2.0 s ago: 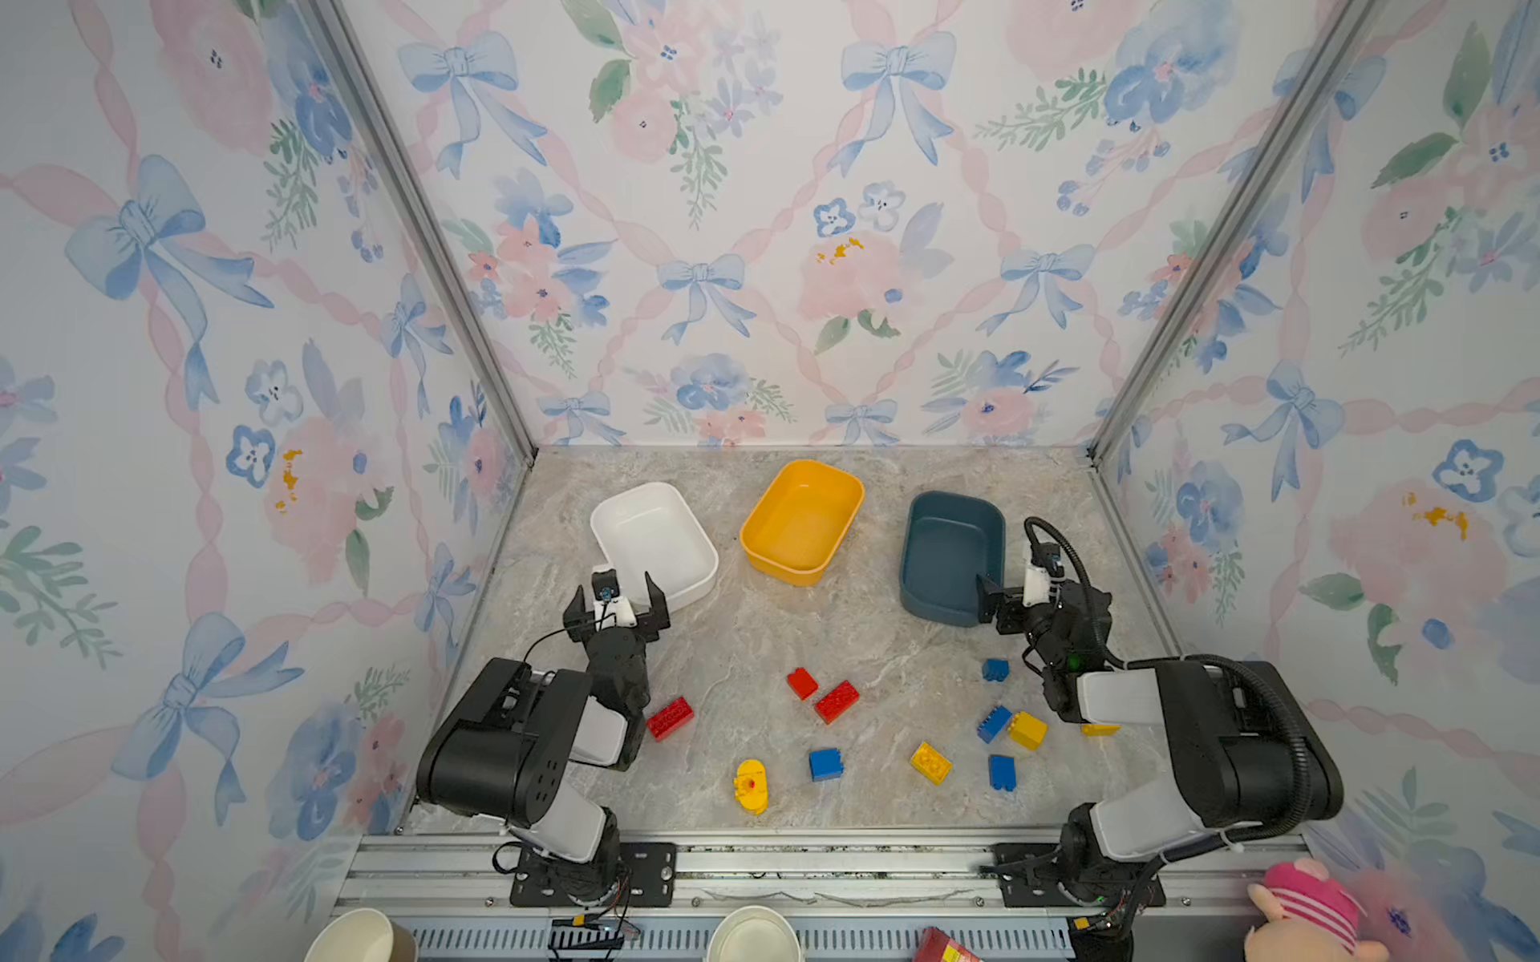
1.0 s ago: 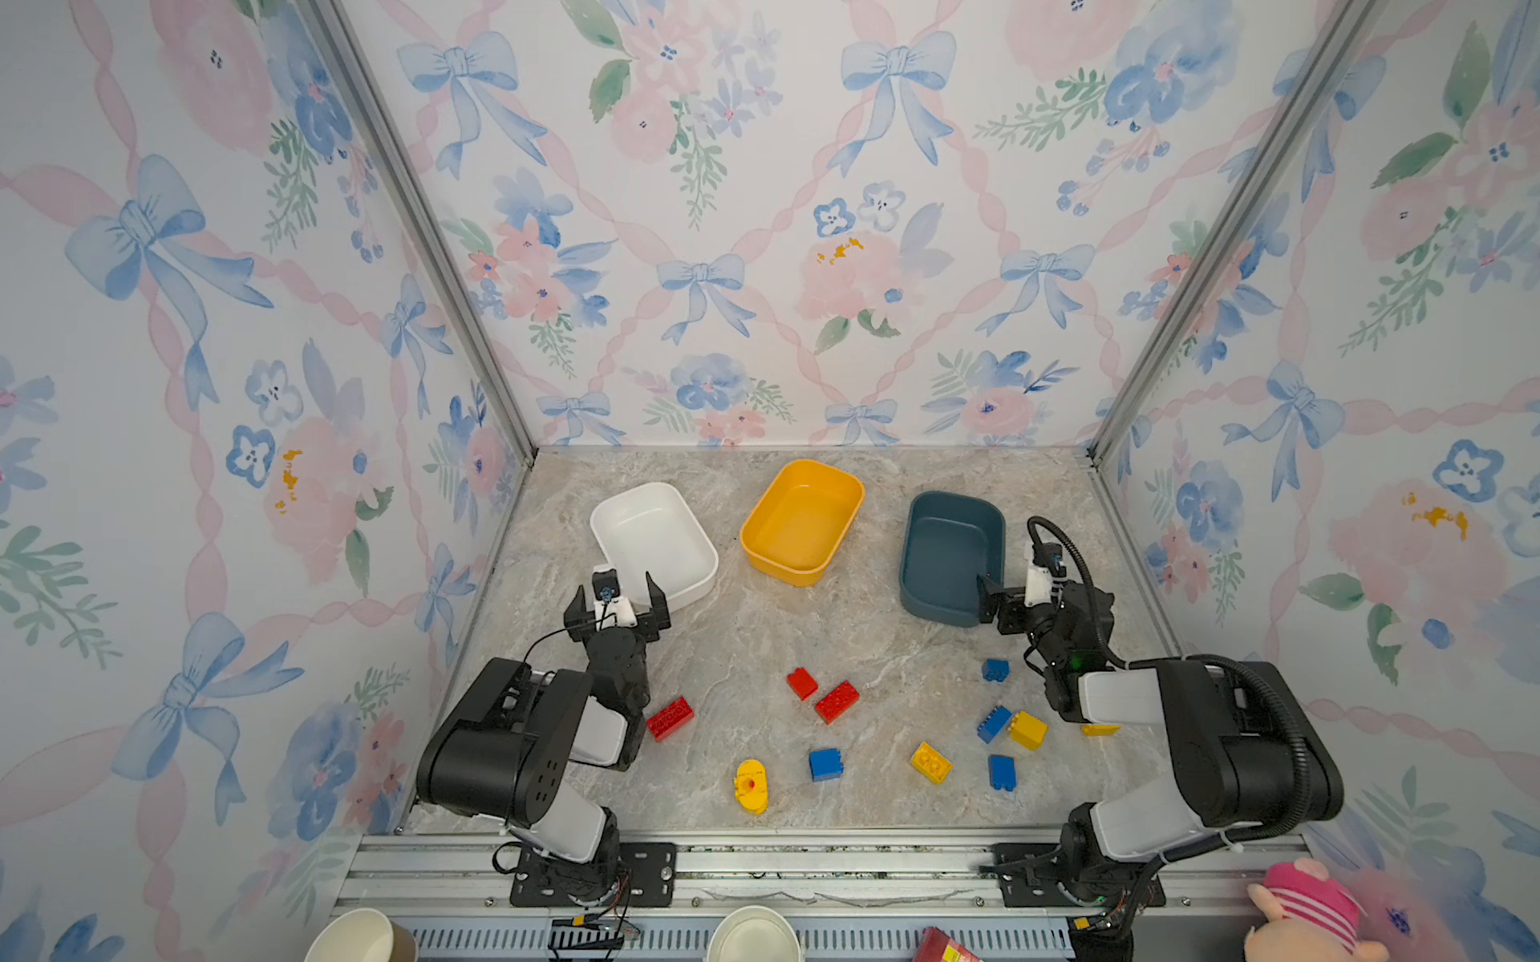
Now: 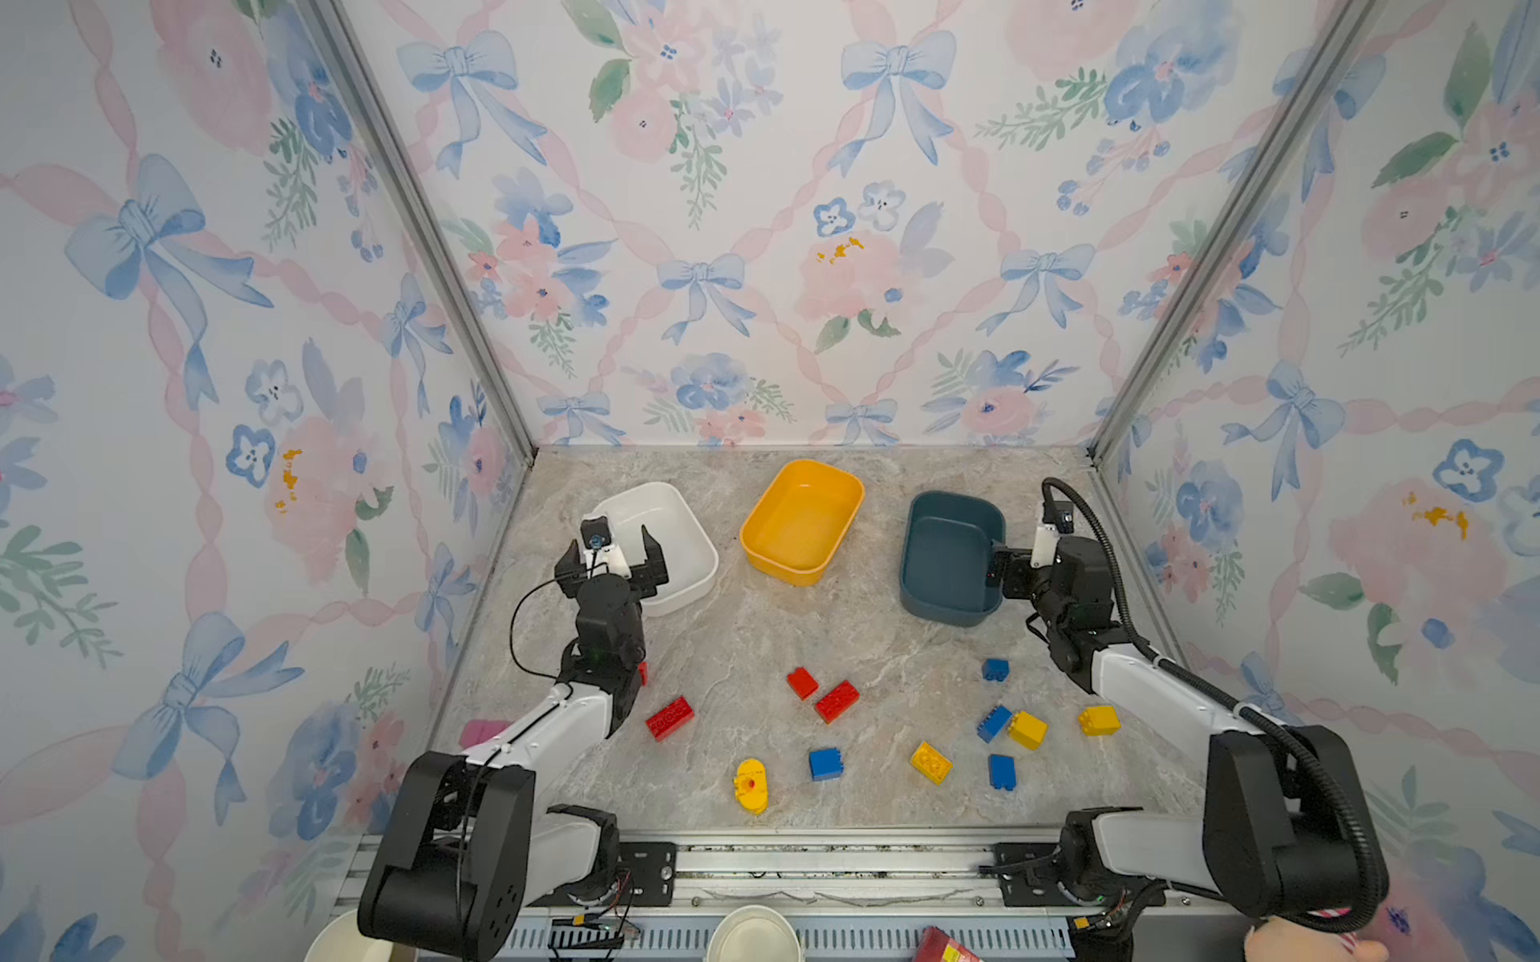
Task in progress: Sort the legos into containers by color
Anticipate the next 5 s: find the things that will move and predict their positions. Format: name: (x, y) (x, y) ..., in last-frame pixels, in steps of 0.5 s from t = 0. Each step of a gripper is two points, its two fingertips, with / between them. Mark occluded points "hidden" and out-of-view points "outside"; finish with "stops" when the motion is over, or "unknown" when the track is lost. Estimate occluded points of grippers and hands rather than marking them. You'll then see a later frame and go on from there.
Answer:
white plastic bin: (654, 546) (654, 546) (654, 546) (654, 546) (677, 544) (696, 542) (712, 542) stops
robot's left gripper: (580, 543)/(644, 530) (573, 534)/(614, 516) (594, 558)/(623, 543) (608, 563)/(621, 556) (632, 549)/(634, 548) (651, 539)/(653, 539) (675, 539)/(677, 539) (679, 543)/(682, 542) (672, 537)/(692, 534) (663, 523)/(698, 516) (660, 526)/(699, 519)
robot's right gripper: (992, 545)/(1052, 547) (951, 530)/(1012, 530) (919, 542)/(977, 537) (910, 544)/(968, 539) (911, 548)/(968, 543) (902, 553)/(958, 547) (889, 554)/(945, 547) (856, 539)/(910, 533) (846, 534)/(889, 535) (849, 525)/(873, 527) (864, 526)/(873, 527)

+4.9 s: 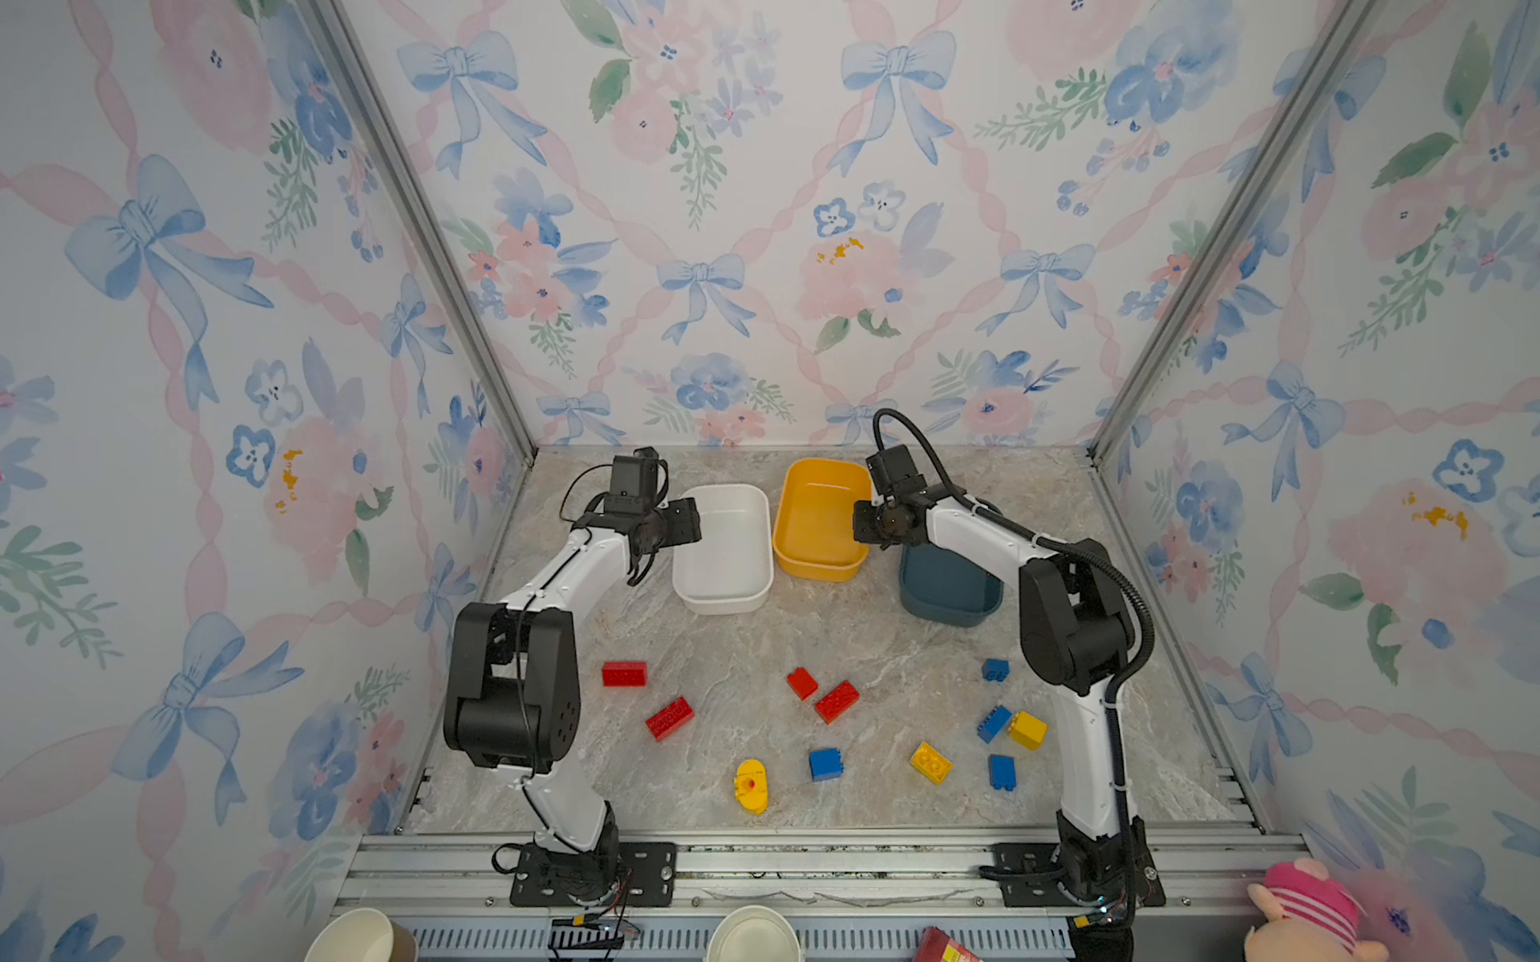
robot's right gripper: (861, 526)/(872, 527) (868, 528)/(872, 528) (869, 540)/(873, 540) (866, 545)/(870, 546) (859, 547)/(863, 548) (848, 543)/(872, 544) (920, 519)/(955, 525) (986, 554)/(1021, 565) (989, 567)/(1011, 574) (994, 569)/(998, 570) (979, 557)/(983, 558)

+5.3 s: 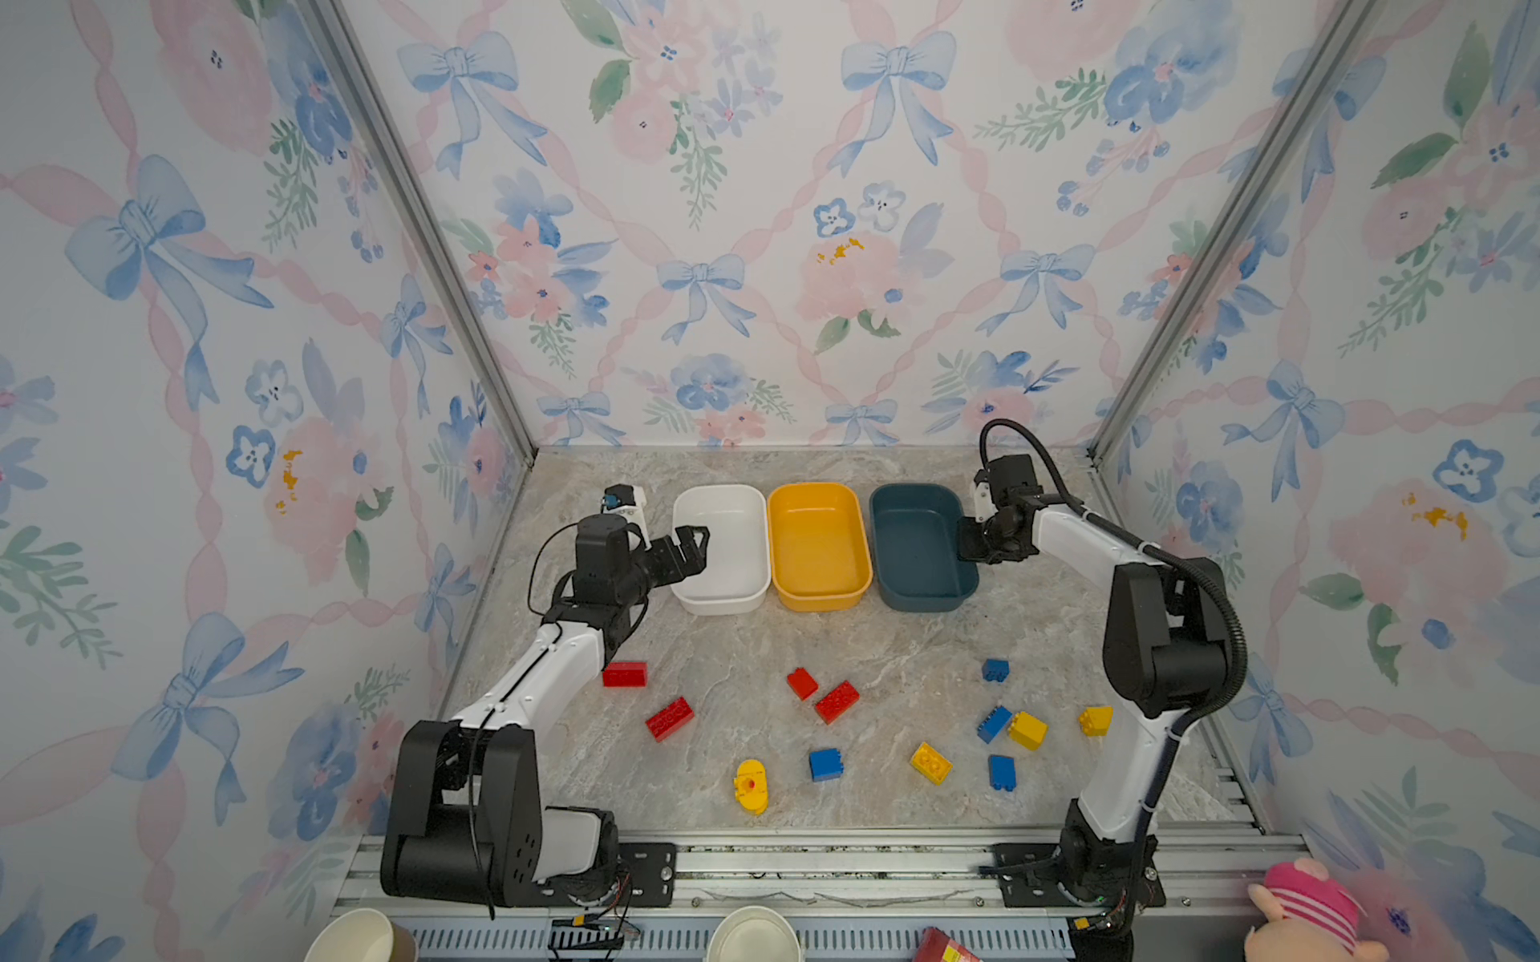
robot's right gripper: (962, 550)/(966, 550) (956, 545)/(959, 546) (949, 545)/(952, 545) (934, 554)/(961, 555) (956, 577)/(1001, 584) (974, 644)/(1023, 657) (972, 651)/(1018, 660) (976, 663)/(1012, 669) stops

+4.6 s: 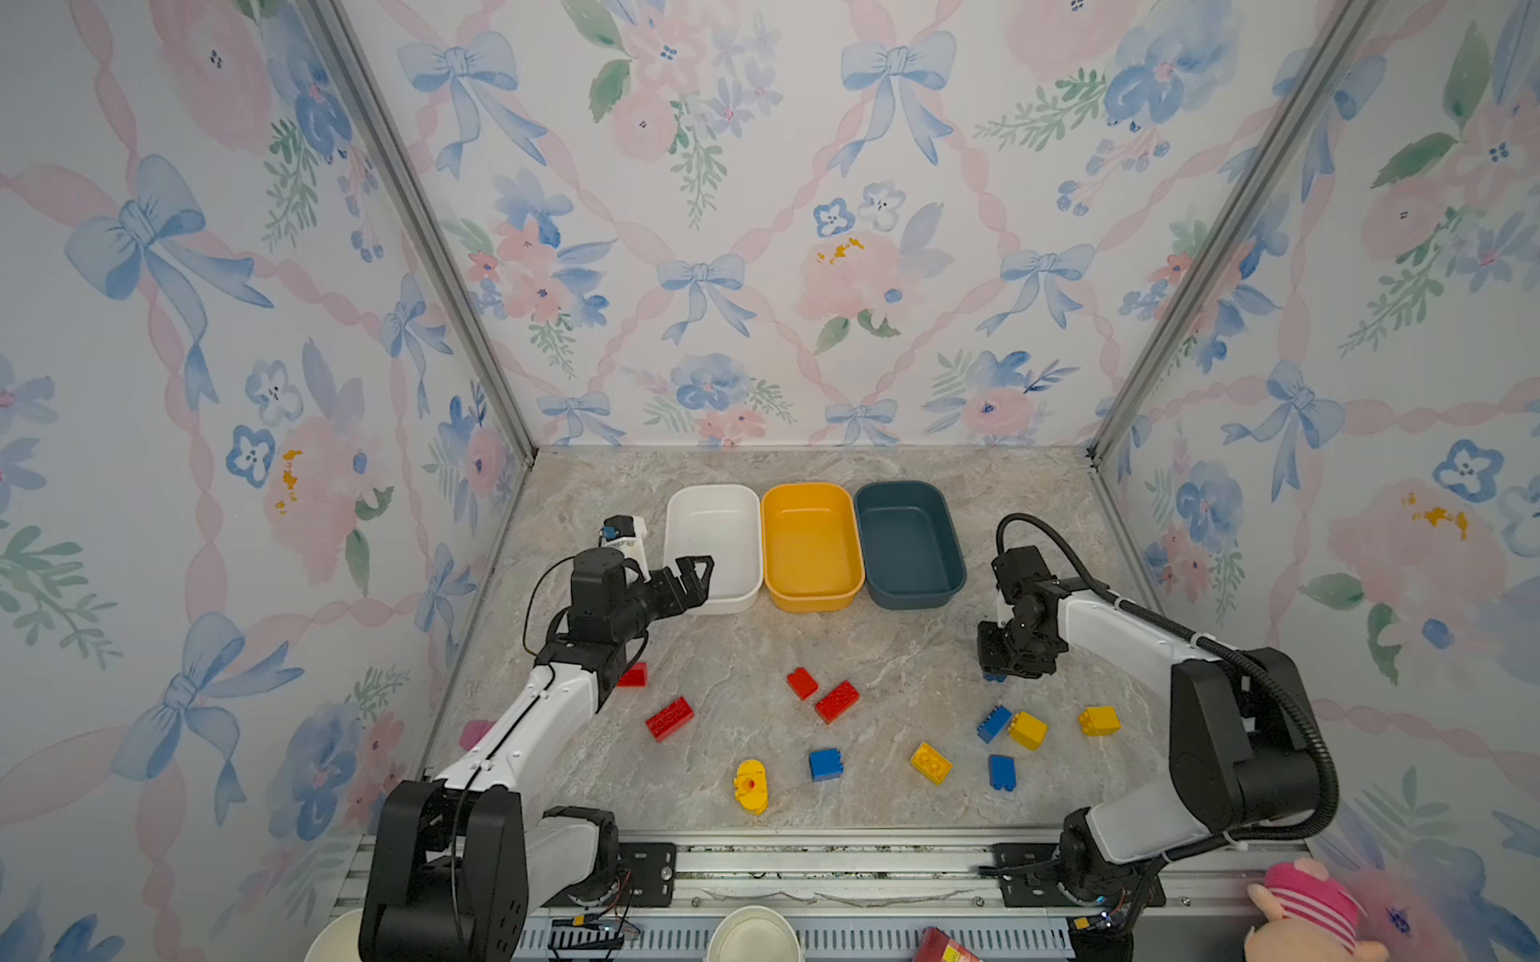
small blue lego brick: (994, 669) (988, 660) (970, 641) (922, 594) hidden (816, 580) stops
robot's right gripper: (983, 667)/(1004, 669) (985, 668)/(1006, 671) (964, 640)/(985, 642) (901, 587)/(921, 587) (821, 552)/(838, 551) (805, 566)/(830, 564) (817, 560)/(848, 558) (882, 624)/(926, 628) (936, 675)/(986, 699) (972, 698)/(1013, 730) (979, 705)/(1010, 731)

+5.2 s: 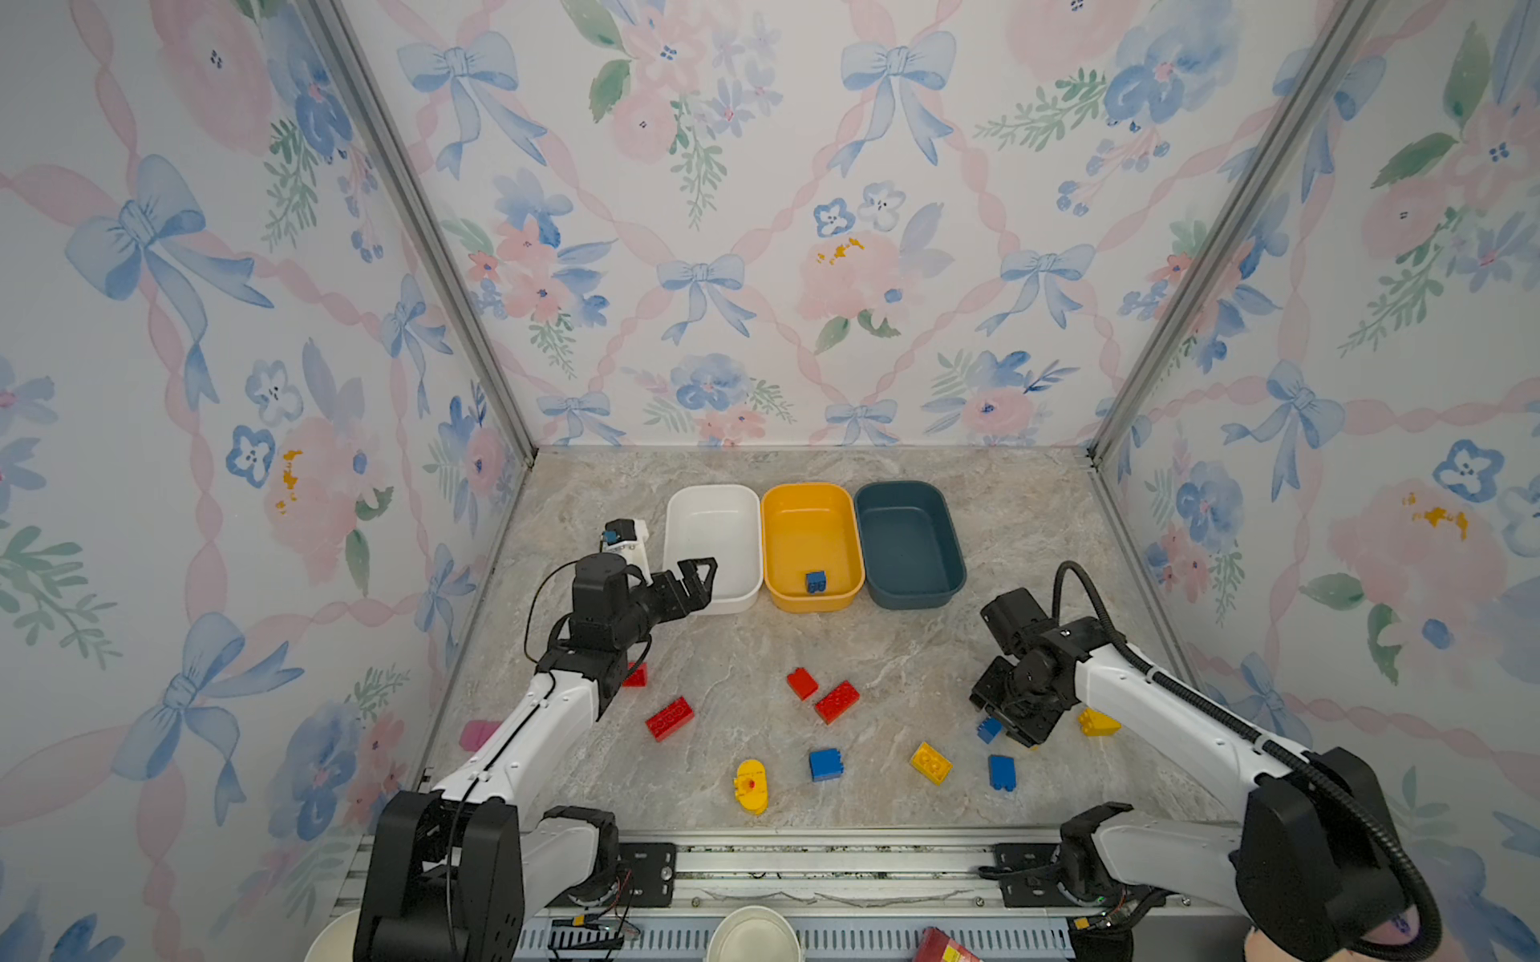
long blue lego brick: (994, 721) (994, 721) (985, 714) (970, 688) (896, 607) (825, 560) (826, 564) stops
robot's right gripper: (980, 708)/(1009, 732) (981, 712)/(1008, 734) (982, 717)/(1000, 731) (962, 682)/(976, 690) (872, 593)/(887, 596) (818, 559)/(832, 558) (828, 560)/(842, 558) (826, 562)/(851, 558) (880, 584)/(912, 585) (957, 646)/(1000, 661) (1006, 683)/(1064, 725)

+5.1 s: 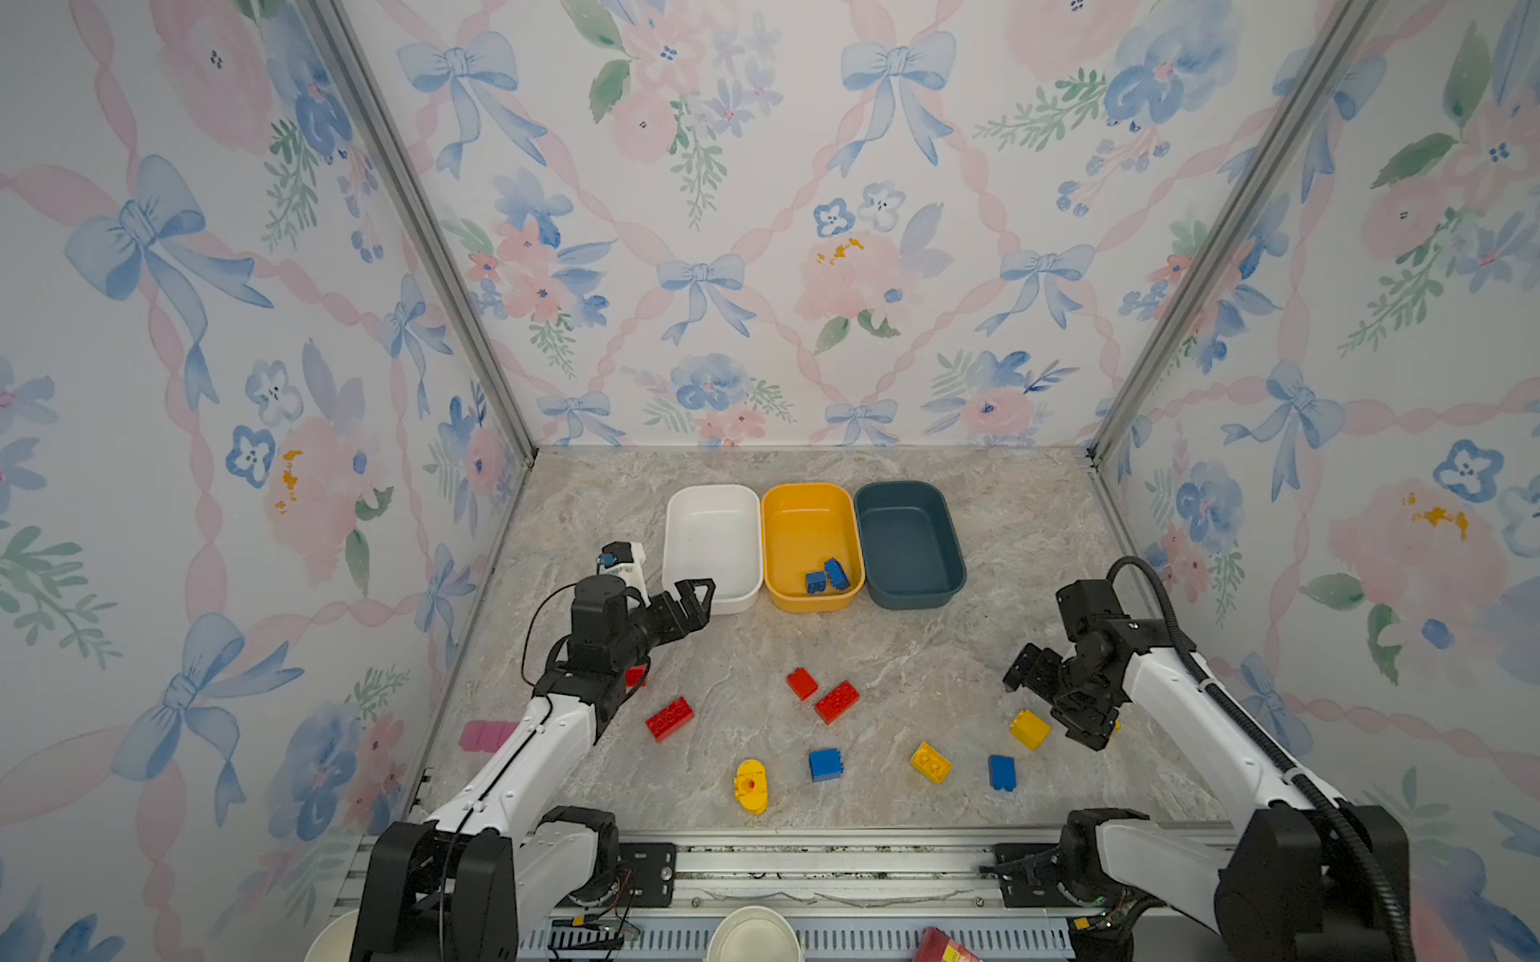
yellow lego brick: (1030, 729) (1030, 729) (1026, 724) (1013, 692) (974, 615) (933, 565) (911, 565) stops
robot's left gripper: (668, 601)/(712, 585) (668, 601)/(712, 585) (668, 601)/(712, 585) (668, 603)/(712, 586) (668, 606)/(712, 589) (668, 606)/(712, 589) (666, 614)/(711, 597) (659, 627)/(706, 608) (630, 639)/(677, 614) (613, 672)/(670, 643) (596, 687)/(650, 656)
robot's right gripper: (1010, 689)/(1067, 732) (1011, 713)/(1056, 749) (1013, 717)/(1041, 740) (1002, 693)/(1028, 710) (955, 600)/(982, 610) (912, 547)/(938, 552) (896, 559)/(925, 563) (889, 553)/(925, 557) (892, 552)/(937, 559) (886, 566)/(935, 573) (884, 574)/(933, 581)

